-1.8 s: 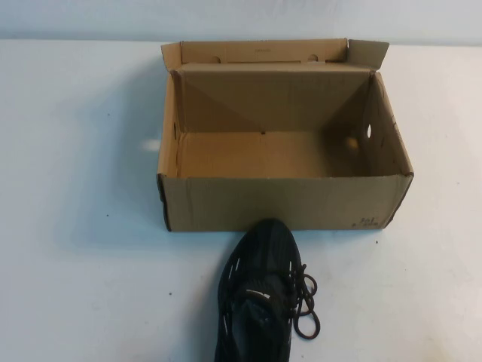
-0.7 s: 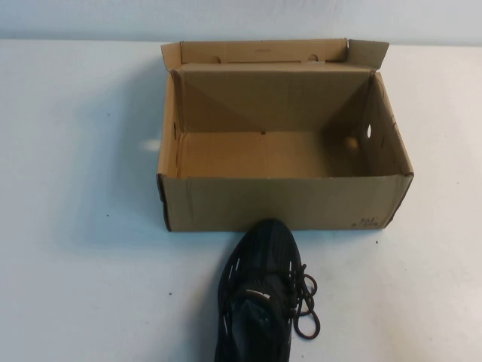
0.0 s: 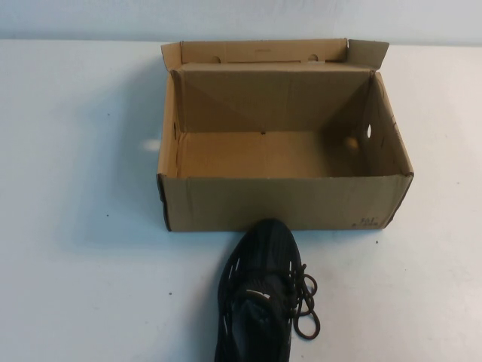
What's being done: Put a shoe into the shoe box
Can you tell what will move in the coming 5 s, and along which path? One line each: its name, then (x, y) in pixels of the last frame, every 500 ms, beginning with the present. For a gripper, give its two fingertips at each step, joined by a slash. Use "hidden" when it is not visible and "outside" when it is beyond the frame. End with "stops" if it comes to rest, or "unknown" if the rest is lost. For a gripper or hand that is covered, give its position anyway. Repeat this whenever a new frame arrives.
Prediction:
black lace-up shoe: (258, 302) (258, 302) (258, 302) (258, 302) (258, 302) (258, 302) (256, 302) (246, 302) (160, 245) (192, 161) (183, 162)
robot's left gripper: outside outside outside outside outside outside outside outside outside outside/(31, 262) (19, 151)/(67, 219)
robot's right gripper: outside outside outside outside (335, 223)/(338, 217) (258, 311)/(272, 274) (252, 305)/(264, 273) (241, 280)/(242, 279) (177, 169)/(178, 169) (202, 101)/(203, 100) (199, 94)/(200, 94)

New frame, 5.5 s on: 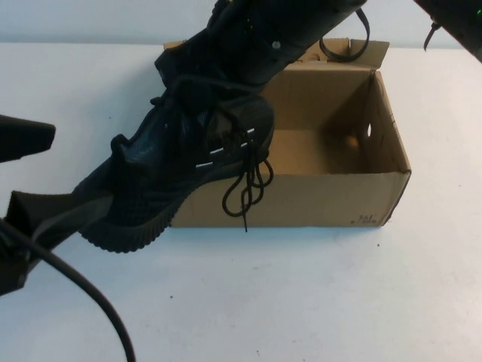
black lace-up shoe: (175, 164) (161, 162) (155, 160) (158, 178) (154, 219) (160, 222) (171, 206) (175, 215) (179, 225) (200, 226) (232, 221)
robot's left gripper: (47, 139)/(91, 198) (82, 140)/(125, 199) (99, 138)/(132, 177) (116, 160)/(118, 162) (121, 205)/(123, 207) (110, 192)/(110, 195) (124, 205)/(125, 208) (130, 209)/(130, 212) (130, 209)/(130, 212) (130, 207)/(131, 210) (124, 117)/(152, 193)
robot's right gripper: (191, 102)/(192, 102) (168, 93)/(169, 93) (164, 100)/(164, 100) (161, 104)/(163, 104) (122, 85)/(161, 56) (197, 68)/(219, 4) (248, 206)/(260, 143) (236, 215)/(248, 152) (217, 223)/(230, 173) (224, 199)/(225, 194) (253, 193)/(253, 190)

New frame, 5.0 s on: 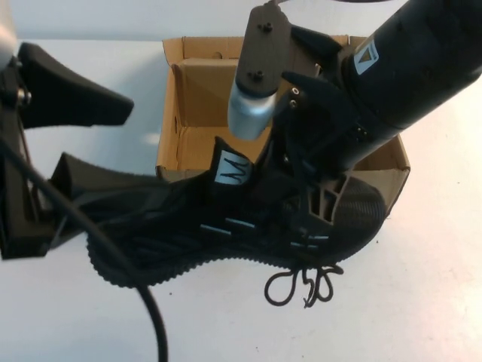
black lace-up shoe: (232, 221) (313, 143) (273, 87) (264, 81) (268, 127) (273, 133) (273, 135) (272, 133) stops
robot's left gripper: (124, 117)/(152, 193) (83, 106)/(127, 164) (83, 125)/(125, 180) (90, 162)/(130, 213) (92, 161)/(131, 213) (92, 162)/(132, 214) (94, 179)/(131, 232) (50, 245)/(53, 251) outside outside outside
robot's right gripper: (253, 193)/(253, 190) (321, 120)/(322, 118) (283, 61)/(284, 59) (275, 61)/(276, 59) (278, 104)/(278, 102) (280, 109)/(281, 107) (273, 90)/(289, 71) outside outside outside outside

